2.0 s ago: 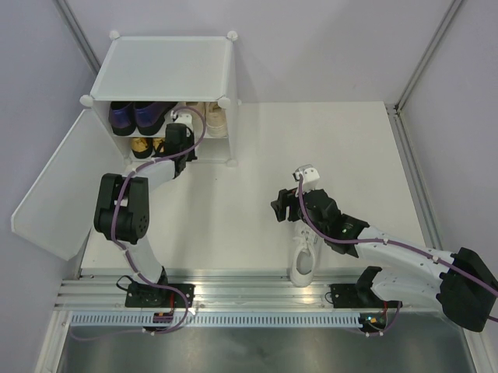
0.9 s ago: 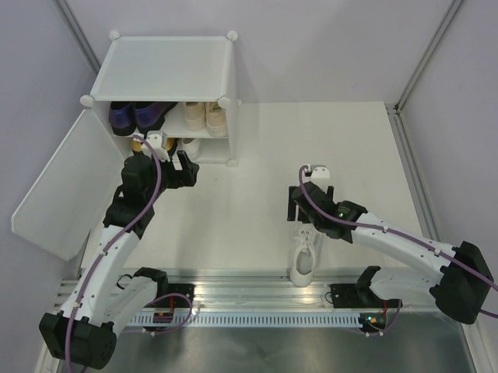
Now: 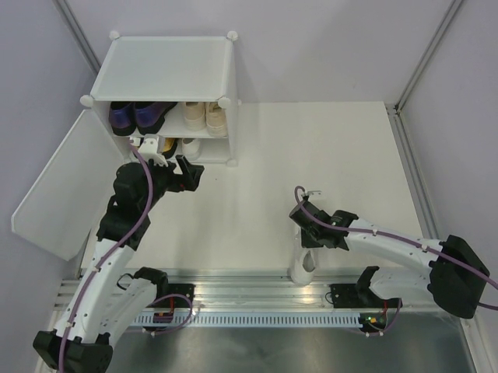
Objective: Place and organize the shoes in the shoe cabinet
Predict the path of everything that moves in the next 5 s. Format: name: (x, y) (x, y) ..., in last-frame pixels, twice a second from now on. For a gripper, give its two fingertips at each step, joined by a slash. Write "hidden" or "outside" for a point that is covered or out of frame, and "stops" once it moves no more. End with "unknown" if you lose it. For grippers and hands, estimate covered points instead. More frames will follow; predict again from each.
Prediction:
white sneaker: (303, 252) (252, 219) (228, 199) (222, 187) (217, 176) (215, 175) (214, 171) (214, 163) (213, 155) (213, 150) (213, 148)
robot's left gripper: (177, 164)/(202, 166) (169, 163)/(196, 164) (163, 163)/(191, 164) stops
robot's right gripper: (306, 241)/(306, 241) (252, 205)/(252, 205) (218, 182)/(218, 182) (209, 165)/(224, 163) (210, 170)/(226, 166) (216, 184)/(230, 178) (216, 201)/(226, 196) (205, 188)/(214, 186) (208, 175)/(220, 173) (213, 160)/(223, 158) (217, 171)/(227, 168)

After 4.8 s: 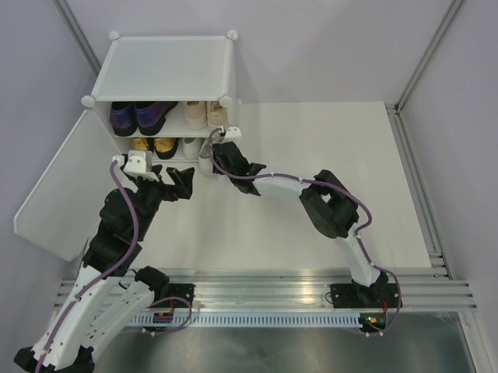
white sneaker: (212, 148) (214, 146) (216, 143) (217, 141) stops
robot's right gripper: (215, 160)/(225, 159) (203, 183)/(212, 180) (191, 185)/(200, 181) (206, 168)/(215, 163) (204, 176)/(214, 170) (202, 183)/(212, 174) (221, 181)/(229, 174) (220, 170)/(224, 166) (213, 164)/(217, 160) (211, 157)/(217, 152) (214, 154)/(221, 149)

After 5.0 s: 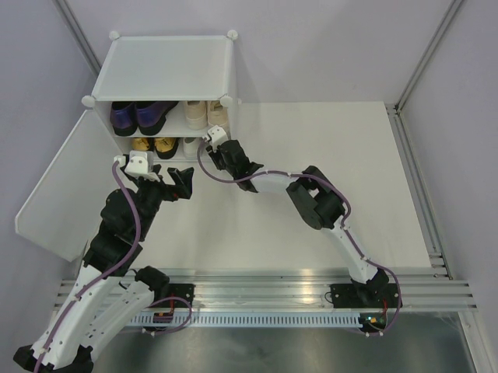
white cabinet door: (73, 188) (73, 188) (73, 188) (73, 188) (73, 188) (73, 188) (73, 188) (73, 188) (93, 192) (121, 187) (148, 168)
robot's left gripper: (162, 164)/(192, 167) (161, 164)/(191, 166) (157, 163)/(188, 165) (113, 125)/(151, 118) (26, 130)/(67, 114) (36, 168)/(63, 144) (31, 176)/(47, 148) (26, 186)/(38, 155) (46, 189)/(57, 160) (98, 158)/(116, 140) (146, 135)/(164, 137)
robot's right gripper: (215, 154)/(221, 149) (206, 171)/(216, 161) (224, 196)/(232, 185) (272, 191)/(278, 187) (273, 196)/(278, 193) (271, 204)/(276, 201) (272, 203)/(276, 201) (273, 202)/(277, 200) (273, 202)/(277, 200) (274, 201)/(278, 198) (276, 198)/(281, 196)

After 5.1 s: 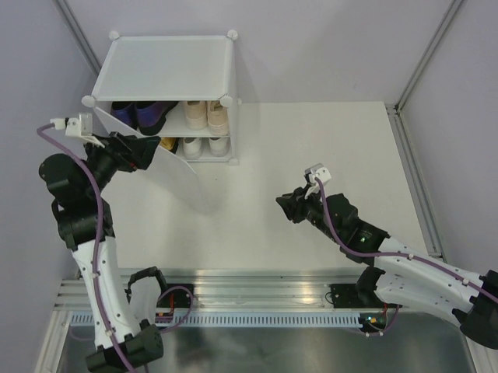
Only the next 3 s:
white cabinet door: (156, 163) (158, 159) (161, 155) (167, 139) (169, 133) stops
robot's left gripper: (135, 135)/(157, 136) (135, 174)/(135, 173) (168, 172)/(171, 167) (181, 144)/(187, 136) (184, 141)/(193, 131) (180, 149)/(198, 137) (157, 149)/(184, 149)
robot's right gripper: (277, 198)/(281, 196) (276, 199)/(281, 197) (276, 199)/(283, 195) (282, 194)/(291, 191) (284, 193)/(295, 189) (279, 195)/(301, 189) (305, 152)/(333, 155)

